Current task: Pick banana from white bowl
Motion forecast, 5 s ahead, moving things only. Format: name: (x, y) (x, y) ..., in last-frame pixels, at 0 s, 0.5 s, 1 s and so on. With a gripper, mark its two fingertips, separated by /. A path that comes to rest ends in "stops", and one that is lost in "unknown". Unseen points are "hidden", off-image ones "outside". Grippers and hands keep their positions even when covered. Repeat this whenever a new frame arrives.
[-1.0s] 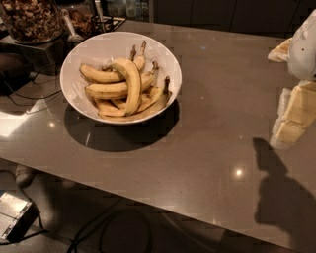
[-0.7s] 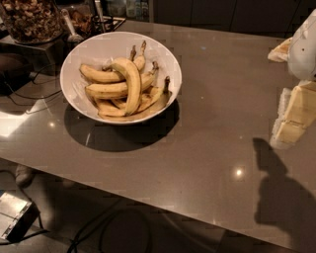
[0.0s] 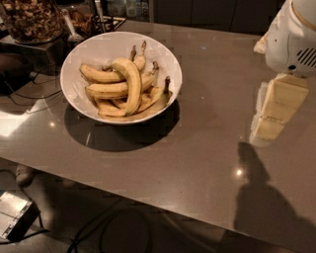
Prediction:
white robot gripper with yellow fingers: (259, 143)/(257, 50) (245, 142)/(241, 50) (222, 136)/(229, 49) (186, 114)/(205, 38) (174, 103)/(197, 34) (146, 106)/(183, 42) (122, 104)/(169, 45) (107, 97)/(158, 45) (96, 89)/(151, 47) (108, 84)/(150, 58) (117, 86)/(149, 67)

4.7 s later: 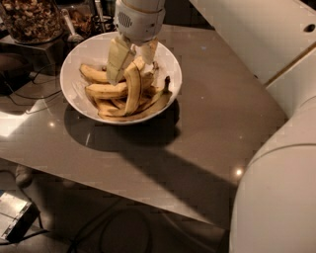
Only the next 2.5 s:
curved yellow banana: (130, 82) (130, 82) (132, 80) (134, 79) (135, 75) (135, 71)
white robot gripper with yellow fingers: (113, 83)/(148, 62) (119, 87)/(149, 70) (124, 87)/(148, 72) (128, 84)/(147, 73) (131, 81)/(147, 70) (133, 77)/(148, 66)

